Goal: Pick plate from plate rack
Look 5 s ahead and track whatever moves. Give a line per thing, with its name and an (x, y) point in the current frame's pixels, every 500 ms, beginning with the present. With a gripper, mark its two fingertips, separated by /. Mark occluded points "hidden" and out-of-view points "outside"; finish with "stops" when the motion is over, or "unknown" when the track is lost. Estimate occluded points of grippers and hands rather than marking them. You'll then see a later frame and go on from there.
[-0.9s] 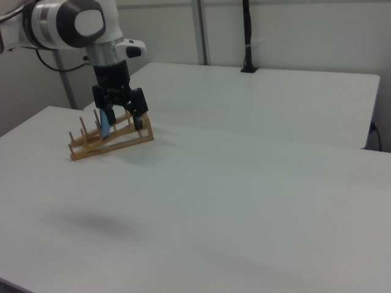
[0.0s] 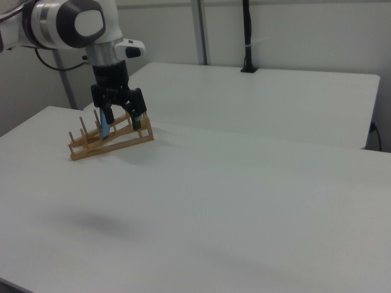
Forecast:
blue plate: (105, 111) (105, 111) (105, 111) (105, 111) (105, 111) (105, 111) (105, 111) (106, 111) (106, 108) (106, 106) (107, 99)
gripper: (138, 128)/(113, 123) (123, 100)/(98, 97) (112, 94)/(92, 94) (107, 105)/(94, 106) (111, 102)/(102, 103) (108, 103)/(103, 104) (102, 103)/(101, 103) (103, 101)/(102, 102) (106, 101)/(101, 102) (107, 102)/(107, 102) (106, 91)/(105, 91)

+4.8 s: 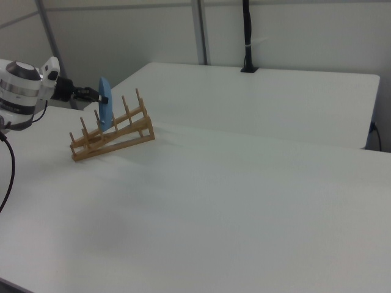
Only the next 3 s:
blue plate: (106, 104) (108, 93) (111, 81) (106, 115) (100, 161) (99, 192) (104, 204)
gripper: (107, 101)/(107, 101) (105, 78)/(105, 78) (117, 77)/(117, 77) (135, 109)/(134, 109) (133, 159)/(131, 159) (135, 185)/(133, 185) (143, 192)/(134, 193)

